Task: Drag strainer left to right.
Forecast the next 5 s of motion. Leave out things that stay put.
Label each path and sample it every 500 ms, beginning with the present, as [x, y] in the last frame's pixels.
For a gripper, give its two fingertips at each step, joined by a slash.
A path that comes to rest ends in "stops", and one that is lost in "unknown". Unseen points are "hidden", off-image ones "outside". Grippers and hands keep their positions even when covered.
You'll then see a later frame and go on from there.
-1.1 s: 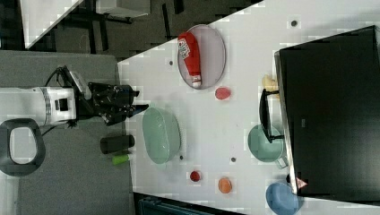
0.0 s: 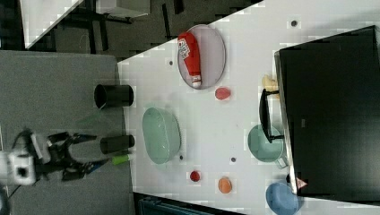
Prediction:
green oval strainer: [161, 135] [161, 135] [161, 134] [162, 134] [162, 133] [164, 133] [166, 133] [175, 131] [185, 129] [195, 127] [205, 128]
black robot gripper: [97, 137]/[109, 160] [115, 143]/[123, 159] [131, 138]/[137, 154] [146, 129]/[151, 148] [161, 121]/[165, 142] [166, 120]/[169, 142] [170, 121]/[171, 143] [179, 117]/[181, 141] [190, 113]/[192, 138] [201, 110]/[203, 137] [212, 110]/[215, 138]

